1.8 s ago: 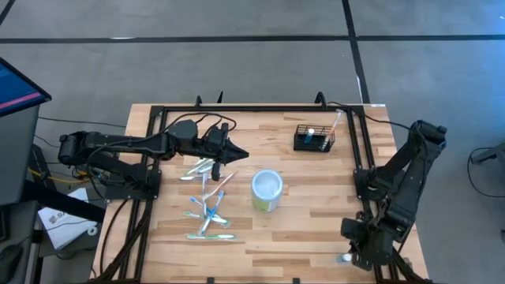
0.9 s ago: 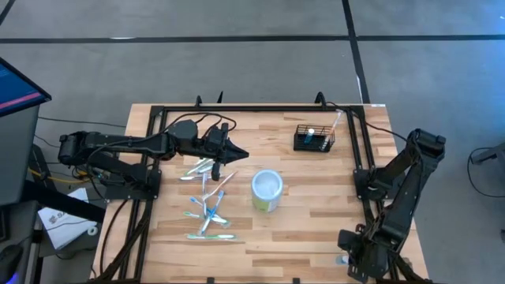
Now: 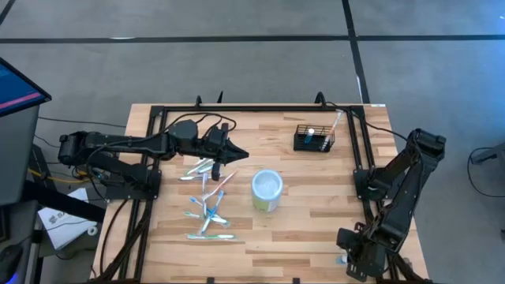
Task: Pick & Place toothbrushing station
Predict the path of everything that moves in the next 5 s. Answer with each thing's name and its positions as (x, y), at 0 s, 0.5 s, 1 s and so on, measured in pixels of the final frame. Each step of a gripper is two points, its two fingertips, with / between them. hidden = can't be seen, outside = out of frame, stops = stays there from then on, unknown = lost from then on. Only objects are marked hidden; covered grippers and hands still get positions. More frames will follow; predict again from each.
small blue mouthwash bottle: (342, 260) (342, 260) (342, 260) (342, 260) (342, 260) (342, 260) (342, 260) (342, 261) (343, 262) (340, 258) (329, 235)
robot's right gripper: (349, 262)/(350, 257) (349, 261)/(350, 255) (348, 260)/(349, 255) (347, 262)/(349, 254) (347, 261)/(349, 251) (347, 263)/(348, 255) (346, 264)/(348, 255) (345, 262)/(347, 254) (346, 261)/(347, 256) (343, 256)/(343, 251) (330, 235)/(331, 231)

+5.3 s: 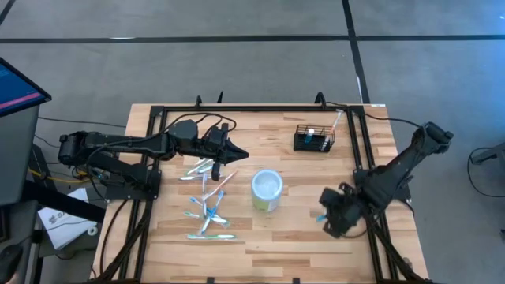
small blue mouthwash bottle: (323, 217) (315, 180) (316, 159) (317, 140) (319, 134) (314, 133) (313, 134) (313, 135) (313, 139) stops
robot's right gripper: (325, 214)/(327, 210) (318, 177)/(320, 174) (318, 157)/(321, 154) (321, 138)/(325, 136) (323, 132)/(327, 129) (318, 134)/(322, 131) (318, 135)/(321, 133) (317, 135)/(320, 133) (314, 139)/(318, 136) stops

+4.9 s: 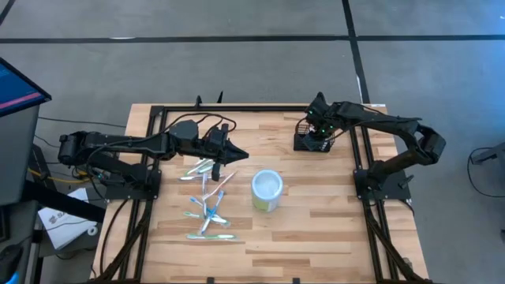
lavender toothbrush: (204, 194) (204, 194) (204, 194) (204, 194) (204, 194) (204, 194) (204, 194) (204, 195) (208, 191) (213, 184) (215, 168)
pink toothbrush: (219, 186) (219, 186) (219, 186) (219, 186) (219, 186) (220, 185) (220, 185) (220, 184) (223, 184) (234, 187) (237, 189)
robot's left gripper: (248, 156)/(248, 156) (247, 159)/(247, 160) (230, 160)/(230, 160) (209, 166)/(210, 166) (203, 176)/(207, 179) (207, 178)/(210, 181) (206, 179)/(208, 181) (209, 180)/(209, 180) (212, 178)/(212, 178) (218, 172)/(218, 172) (214, 150)/(214, 150)
robot's right gripper: (312, 139)/(318, 134) (311, 135)/(317, 130) (301, 151)/(304, 146) (297, 170)/(299, 164) (297, 176)/(299, 170) (297, 176)/(299, 171) (296, 176)/(298, 171) (297, 176)/(299, 171) (295, 174)/(296, 169) (294, 165)/(296, 160) (284, 144)/(287, 138)

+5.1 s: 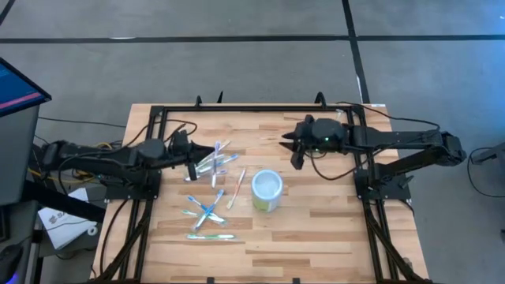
lavender toothbrush: (215, 165) (223, 166) (239, 169) (246, 166) (247, 165) (247, 165) (247, 164) (246, 161) (250, 157) (263, 147) (282, 136)
robot's left gripper: (215, 149)/(215, 149) (220, 153)/(220, 153) (240, 157)/(240, 157) (246, 155)/(246, 155) (246, 153)/(246, 153) (247, 154)/(247, 154) (246, 154)/(246, 154) (246, 153)/(246, 153) (245, 149)/(245, 150) (241, 151)/(242, 152) (241, 152)/(242, 153)
robot's right gripper: (279, 143)/(281, 138) (270, 155)/(270, 149) (261, 164)/(260, 157) (256, 165)/(254, 158) (251, 165)/(250, 158) (250, 163)/(248, 156) (246, 159)/(246, 156) (246, 158)/(246, 158) (250, 154)/(250, 154) (264, 144)/(264, 144) (282, 134)/(282, 134)

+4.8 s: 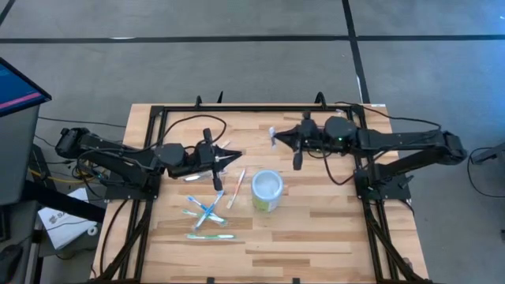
lavender toothbrush: (273, 138) (295, 132) (305, 124) (309, 120) (304, 120) (301, 122) stops
robot's left gripper: (241, 152)/(242, 153) (241, 152)/(242, 153) (241, 152)/(242, 153) (241, 152)/(242, 154) (241, 153)/(242, 154) (240, 157)/(241, 158) (238, 153)/(239, 154) (238, 152)/(238, 153) (238, 152)/(238, 153) (237, 154)/(238, 155) (231, 155)/(231, 156)
robot's right gripper: (274, 135)/(274, 135) (298, 128)/(298, 128) (308, 120)/(308, 120) (312, 115)/(312, 115) (304, 117)/(304, 117) (302, 118)/(302, 118) (304, 123)/(304, 123) (304, 123)/(304, 123) (301, 125)/(302, 124) (301, 124)/(306, 120) (298, 136)/(302, 130)

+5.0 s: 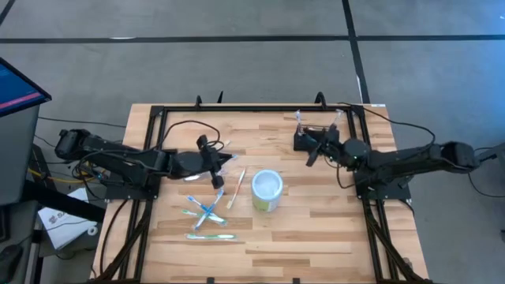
mint green toothbrush: (204, 165) (204, 165) (204, 165) (204, 165) (205, 166) (205, 166) (211, 156) (218, 151) (228, 148) (241, 151) (254, 154)
robot's left gripper: (231, 155)/(231, 156) (217, 156)/(217, 157) (211, 158)/(214, 162) (208, 159)/(210, 162) (207, 164)/(209, 167) (208, 163)/(208, 163) (211, 153)/(211, 153) (222, 146)/(222, 147) (230, 144)/(230, 144) (242, 149)/(243, 149) (253, 149)/(253, 149)
robot's right gripper: (298, 136)/(302, 130) (294, 152)/(297, 146) (294, 157)/(296, 151) (294, 159)/(296, 153) (294, 159)/(296, 153) (294, 159)/(296, 153) (294, 159)/(296, 154) (295, 156)/(297, 151) stops

